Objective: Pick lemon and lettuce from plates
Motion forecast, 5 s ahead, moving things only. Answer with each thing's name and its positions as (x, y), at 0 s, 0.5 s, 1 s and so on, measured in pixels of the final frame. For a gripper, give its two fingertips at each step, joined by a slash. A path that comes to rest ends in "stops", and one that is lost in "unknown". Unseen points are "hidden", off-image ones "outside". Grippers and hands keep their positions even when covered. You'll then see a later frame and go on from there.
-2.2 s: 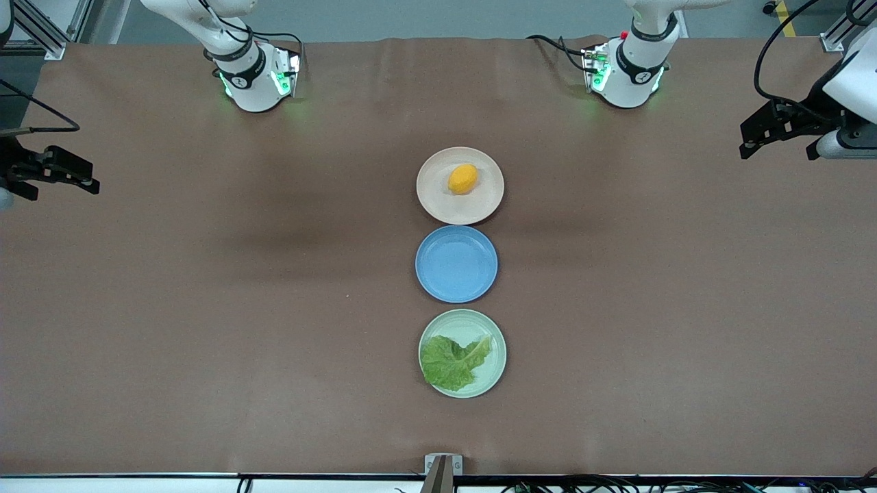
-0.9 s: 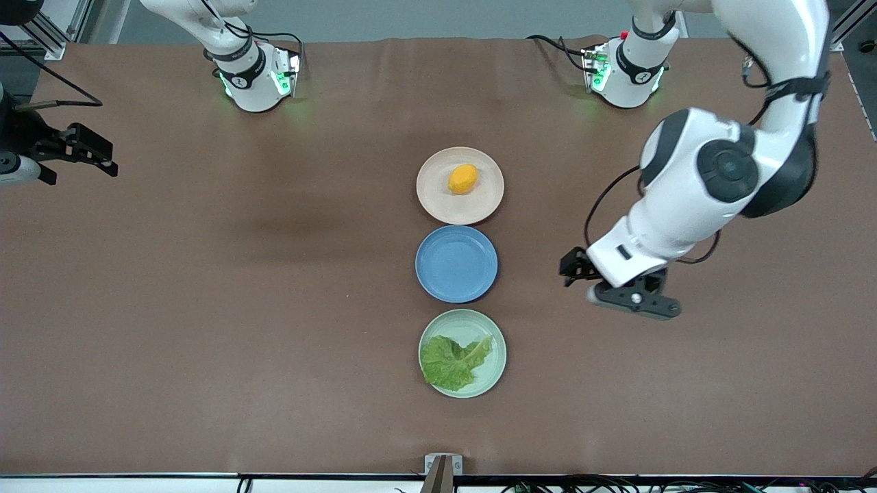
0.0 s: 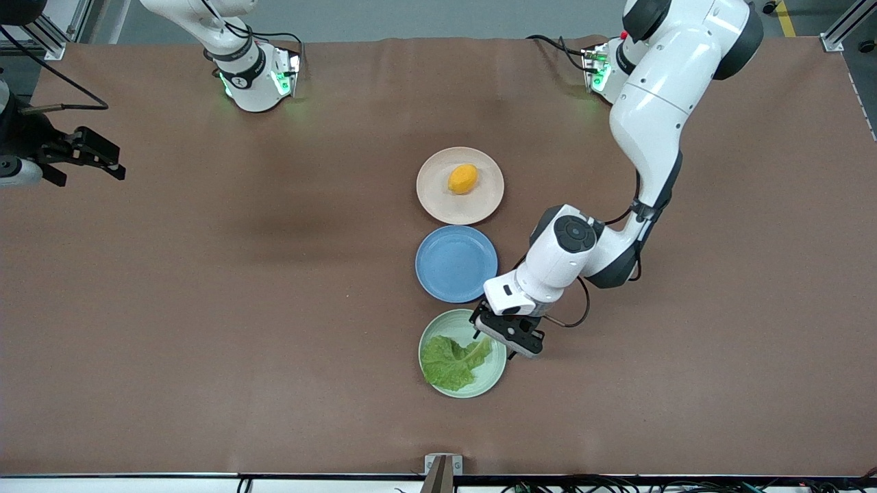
green lettuce leaf: (454, 362) (454, 362) (454, 362) (462, 370) (491, 382) (600, 364) (643, 334) (646, 322) stops
robot's left gripper: (475, 337)/(508, 356) (463, 338)/(484, 353) (469, 345)/(475, 350) (470, 351)/(472, 352) (514, 365)/(516, 366) (620, 332)/(622, 332) (658, 309)/(660, 309) (656, 299)/(667, 301) (673, 299)/(717, 305) (717, 278)/(772, 282) (768, 222)/(834, 222)
robot's right gripper: (67, 181)/(121, 175) (74, 174)/(126, 170) (73, 173)/(125, 169) (68, 171)/(121, 168) (64, 167)/(118, 164) (65, 167)/(118, 164) (79, 183)/(130, 180) (142, 192)/(187, 203) (275, 182)/(312, 204) (389, 178)/(417, 202) (430, 169)/(454, 193)

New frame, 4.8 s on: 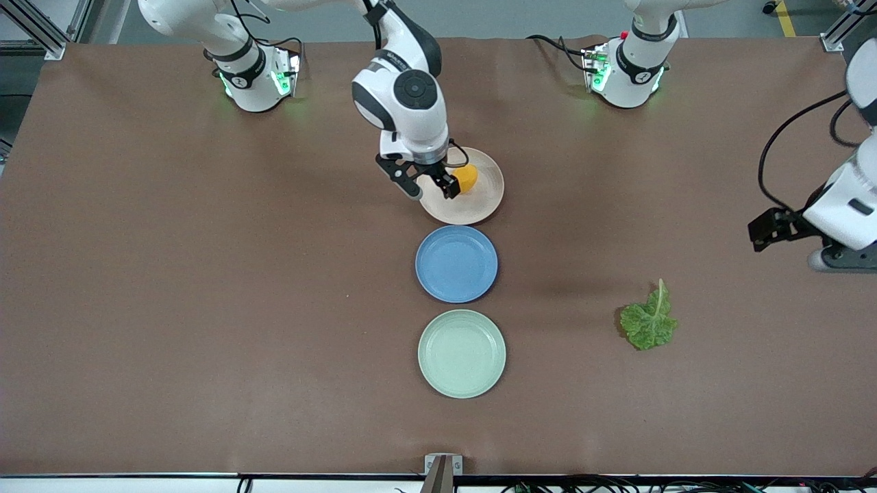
yellow lemon: (463, 178) (463, 178) (463, 178) (461, 179) (433, 203) (357, 238) (282, 268) (243, 282) stops
robot's left gripper: (758, 247)/(822, 248) (783, 181)/(850, 179) (769, 158)/(834, 159) (768, 151)/(832, 150) (759, 156)/(823, 156) (756, 154)/(819, 155) stops
robot's right gripper: (422, 170)/(447, 194) (439, 170)/(462, 193) (448, 168)/(469, 191) (455, 174)/(470, 190) (432, 194)/(448, 208) (340, 244)/(361, 255) (270, 268)/(294, 271) (222, 286)/(244, 285) (233, 291)/(255, 288) (234, 290)/(255, 288) (215, 293)/(250, 289)

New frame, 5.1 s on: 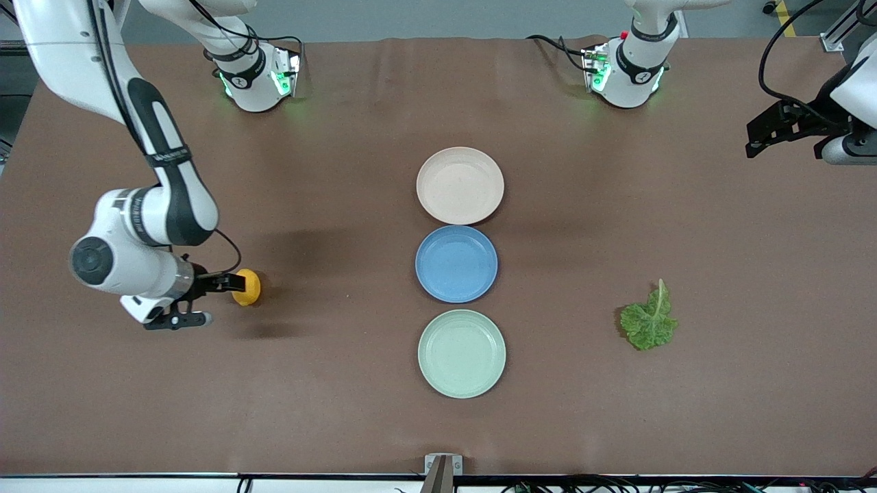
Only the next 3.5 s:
robot's right gripper: (203, 291)/(240, 287) (121, 276)/(166, 274) (65, 275)/(114, 277) (66, 266)/(114, 267) (59, 243)/(109, 243) (59, 221)/(109, 221) (48, 208)/(99, 208) (42, 199)/(95, 200)

